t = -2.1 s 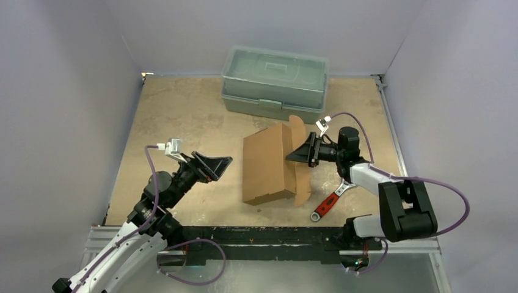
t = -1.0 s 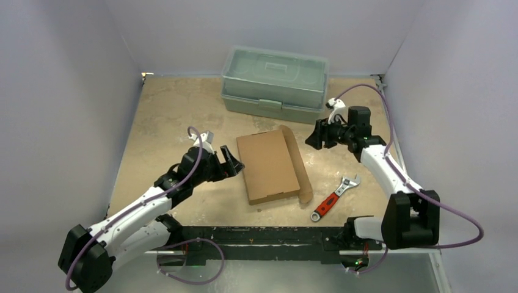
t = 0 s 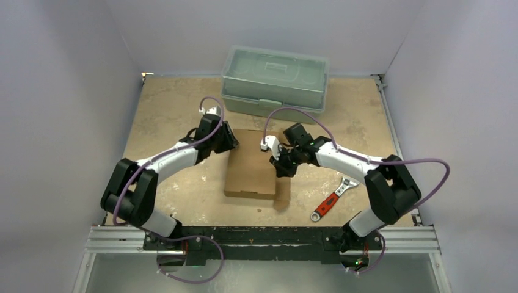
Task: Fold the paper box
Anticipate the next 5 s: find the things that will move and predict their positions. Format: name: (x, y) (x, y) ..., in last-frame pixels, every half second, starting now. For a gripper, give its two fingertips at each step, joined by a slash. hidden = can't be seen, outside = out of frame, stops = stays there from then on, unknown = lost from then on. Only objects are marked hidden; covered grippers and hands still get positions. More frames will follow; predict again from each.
robot's left gripper: (231, 146)/(238, 143) (219, 127)/(232, 124) (210, 161)/(228, 156) (212, 175)/(225, 169) (217, 178)/(225, 173) (225, 184)/(232, 180) (222, 181)/(233, 175) (224, 178)/(235, 174) (225, 176)/(234, 173) stops
robot's right gripper: (277, 175)/(277, 174) (283, 178)/(284, 163) (289, 214)/(280, 192) (277, 219)/(270, 205) (272, 202)/(270, 194) (279, 206)/(276, 196) (282, 194)/(281, 190) (281, 193)/(281, 193) stops

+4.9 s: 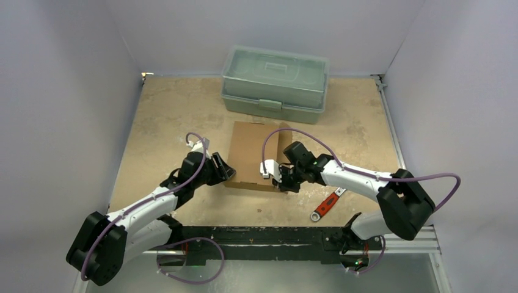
robot's right gripper: (280, 189)/(280, 189) (280, 188)/(280, 188) (281, 187)/(281, 187) (282, 186)/(282, 186) (283, 185)/(283, 185) (283, 185)/(283, 185) (283, 185)/(283, 185) (283, 184)/(283, 184) (282, 184)/(282, 184) (281, 183)/(281, 183) (283, 185)/(284, 179)

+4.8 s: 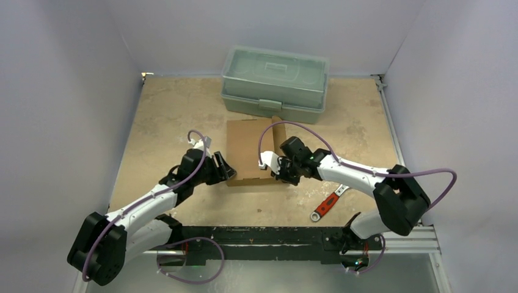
robot's left gripper: (224, 175)/(235, 172) (221, 174)/(233, 171) (212, 166)/(229, 163) (219, 174)/(233, 170) (220, 173)/(233, 170) (222, 169)/(230, 167) stops
robot's right gripper: (283, 181)/(283, 180) (285, 184)/(286, 170) (288, 197)/(282, 178) (284, 194)/(282, 188) (281, 185)/(281, 185) (281, 178)/(281, 178) (282, 174)/(282, 174) (281, 170)/(281, 170) (280, 171)/(280, 171) (279, 171)/(279, 171) (274, 173)/(274, 171)

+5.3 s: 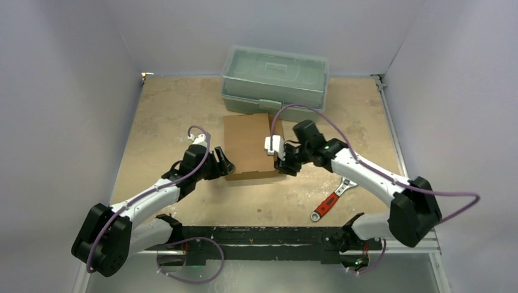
brown cardboard box: (253, 146) (253, 146) (253, 149) (255, 156) (269, 164) (268, 164) (265, 164) (262, 163) stops
robot's left gripper: (220, 169)/(233, 166) (213, 153)/(229, 147) (224, 145)/(233, 143) (228, 144)/(235, 145) (235, 136)/(247, 142) (225, 178)/(228, 177) (229, 189)/(230, 188) (220, 166)/(222, 165) (208, 143)/(228, 141) (231, 135)/(249, 140) (235, 130)/(251, 135)
robot's right gripper: (278, 171)/(279, 160) (280, 146)/(280, 146) (273, 148)/(273, 148) (275, 162)/(275, 160) (282, 140)/(292, 128) (285, 139)/(294, 133) (288, 141)/(294, 138) (290, 154)/(297, 150) (300, 157)/(310, 143) (303, 169)/(309, 163) (304, 165)/(304, 164)

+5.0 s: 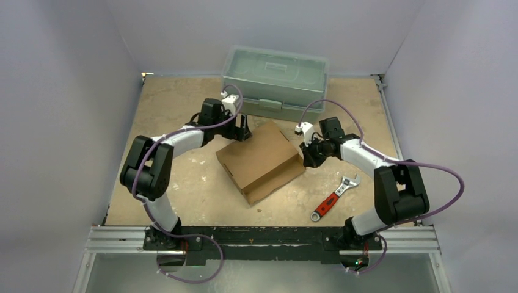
robot's left gripper: (236, 131)/(251, 135) (248, 135)/(256, 138) (251, 136)/(258, 140) (251, 137)/(259, 140) (228, 125)/(246, 128) (225, 137)/(242, 137) (229, 145)/(243, 143) (236, 149)/(248, 148) (229, 147)/(245, 145) (233, 154)/(246, 152) (237, 154)/(250, 152)
robot's right gripper: (304, 164)/(304, 164) (303, 162)/(303, 162) (304, 157)/(304, 157) (301, 155)/(304, 151) (307, 186)/(303, 172) (287, 200)/(287, 200) (266, 200)/(266, 200) (262, 190)/(262, 189) (273, 201)/(273, 201) (260, 200)/(260, 200) (267, 197)/(266, 197)

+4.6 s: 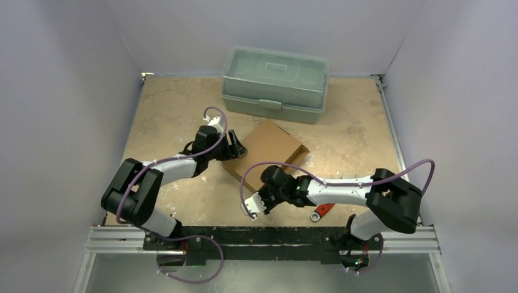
brown cardboard box: (265, 158) (266, 157) (269, 158) (272, 159) (274, 160) (274, 160) (278, 162) (288, 167) (293, 169) stops
robot's left gripper: (234, 153)/(246, 151) (234, 157)/(250, 154) (235, 148)/(251, 145) (251, 150)/(258, 149) (241, 161)/(256, 160) (237, 148)/(253, 145) (259, 150)/(268, 149) (264, 160)/(274, 160) (259, 162)/(272, 160) (254, 168)/(267, 166) (270, 174)/(276, 173)
robot's right gripper: (259, 196)/(259, 196) (273, 191)/(273, 190) (308, 161)/(309, 160) (305, 152)/(306, 151) (314, 140)/(316, 138) (317, 139)/(317, 139) (306, 139)/(306, 139) (306, 139)/(306, 139) (313, 129)/(313, 129) (317, 147)/(317, 147) (307, 150)/(307, 150)

